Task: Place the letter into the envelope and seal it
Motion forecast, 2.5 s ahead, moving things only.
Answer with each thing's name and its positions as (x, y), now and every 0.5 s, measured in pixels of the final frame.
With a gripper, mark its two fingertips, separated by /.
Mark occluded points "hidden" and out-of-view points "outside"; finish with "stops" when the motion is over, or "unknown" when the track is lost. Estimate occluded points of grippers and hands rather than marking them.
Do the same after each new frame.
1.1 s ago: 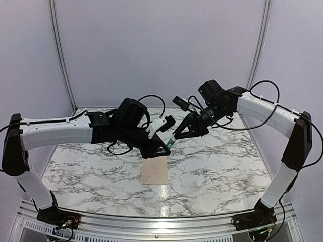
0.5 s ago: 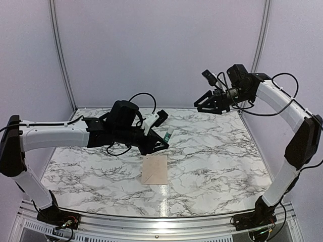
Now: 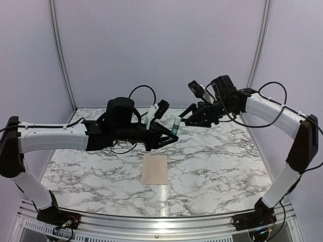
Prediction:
green and white glue stick: (176, 126) (178, 124) (178, 126) (176, 125) (161, 134) hidden
robot's left gripper: (175, 136)/(177, 139) (178, 135)/(180, 137) (179, 136)/(180, 138) (177, 133)/(179, 135) (164, 136)/(166, 137) (125, 164)/(128, 165)
robot's right gripper: (186, 123)/(180, 119) (184, 117)/(179, 114) (182, 118)/(179, 117) (178, 116)/(178, 116) (198, 92)/(200, 88) (206, 125)/(217, 116)

